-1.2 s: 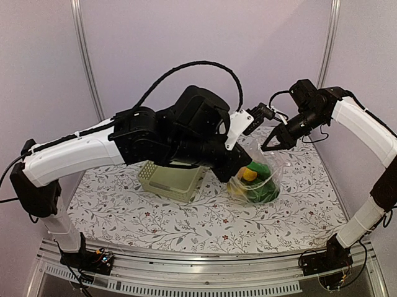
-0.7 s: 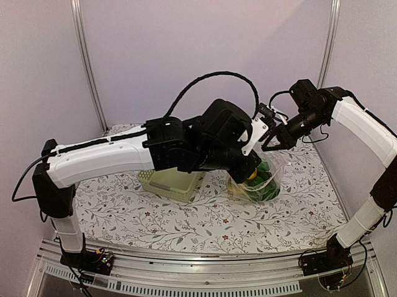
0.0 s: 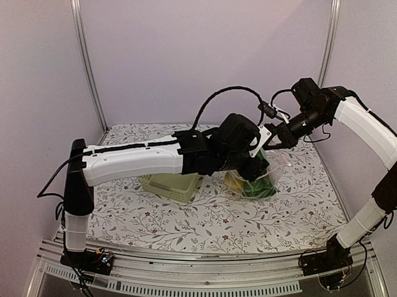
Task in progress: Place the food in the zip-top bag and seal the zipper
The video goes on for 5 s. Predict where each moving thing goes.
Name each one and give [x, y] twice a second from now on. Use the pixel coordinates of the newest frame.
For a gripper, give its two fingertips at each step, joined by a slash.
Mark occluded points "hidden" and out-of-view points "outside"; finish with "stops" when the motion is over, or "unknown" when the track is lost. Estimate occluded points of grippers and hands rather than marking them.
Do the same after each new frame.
clear zip-top bag: [257, 173] [257, 172] [257, 175] [257, 176] [258, 170] [251, 164] [251, 166] [250, 164] [252, 163] [257, 162] [260, 168]
green cucumber: [262, 165] [263, 166] [263, 169] hidden hidden [256, 166] [257, 169] [256, 168] [259, 164] [268, 157] [270, 165]
yellow lemon: hidden [249, 171] [249, 176] hidden hidden [242, 167] [244, 170] [243, 169] [242, 168] hidden [256, 178]
yellow pepper: [235, 183] [235, 186] [236, 189] [236, 192] [237, 189] [235, 187] [236, 188] [235, 187] [234, 185] [237, 185] [247, 196]
green leafy vegetable: [259, 187] [260, 188] [262, 191] [263, 192] [265, 186] [263, 173] [264, 177] [262, 176] [260, 176] [258, 179] [270, 185]
brown potato: hidden hidden hidden hidden hidden hidden hidden hidden hidden [272, 198] [284, 193]
robot's left gripper: [251, 150]/[266, 166] [221, 137]/[235, 168] [253, 165]/[256, 188] [269, 181]/[272, 189] [271, 170]/[271, 170] [265, 149]/[265, 149] [265, 154]/[265, 154] [263, 151]/[263, 151] [258, 148]/[259, 150] [241, 114]/[255, 129] [268, 101]/[278, 122]
robot's right gripper: [264, 148]/[264, 148] [264, 150]/[264, 150] [265, 151]/[265, 151] [265, 151]/[265, 151] [281, 127]/[282, 124] [291, 143]/[290, 135] [274, 138]/[273, 131] [273, 138]/[272, 133] [275, 134]/[275, 133] [282, 134]/[282, 134] [284, 138]/[284, 137]

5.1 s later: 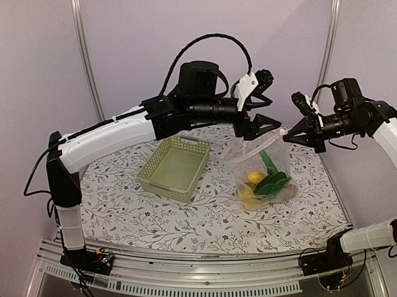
clear zip-top bag: [261, 169] [261, 170] [261, 170] [262, 169] [268, 167] [267, 158] [271, 157] [271, 155] [266, 142] [260, 155] [259, 174]
green cucumber: [270, 166] [270, 166] [270, 166] [271, 166] [274, 162] [273, 155] [277, 153] [277, 153] [274, 143] [274, 151] [277, 169]
yellow lemon: [256, 178] [255, 178] [254, 178] [255, 178] [260, 177] [260, 169] [264, 166] [264, 164] [259, 147] [250, 143] [244, 152]
yellow pepper: [248, 198] [247, 199] [247, 199] [248, 199] [255, 197] [255, 189] [259, 186] [260, 184] [252, 164] [251, 153] [256, 160]
green leafy vegetable: [272, 186] [270, 187] [270, 187] [272, 186] [279, 182] [282, 173] [285, 171] [284, 168] [275, 154] [265, 162] [263, 177]
brown potato: [285, 192] [284, 195] [284, 196] [285, 195] [290, 188] [286, 180] [290, 178] [290, 178] [282, 166] hidden hidden
robot's left gripper: [271, 104]/[279, 125] [278, 125]/[281, 135] [280, 130]/[282, 137] [280, 134]/[281, 135] [268, 135]/[269, 136] [248, 144]/[248, 144] [234, 147]/[235, 148] [229, 148]/[230, 149] [231, 115]/[232, 116] [228, 175]/[230, 185] [187, 123]/[201, 136]
robot's right gripper: [284, 139]/[284, 138] [283, 140]/[283, 140] [283, 140]/[283, 140] [283, 138]/[283, 138] [292, 129]/[292, 129] [299, 124]/[299, 123] [300, 121]/[300, 121] [300, 121]/[300, 120] [295, 104]/[295, 104] [292, 168]/[294, 160] [301, 131]/[309, 119]

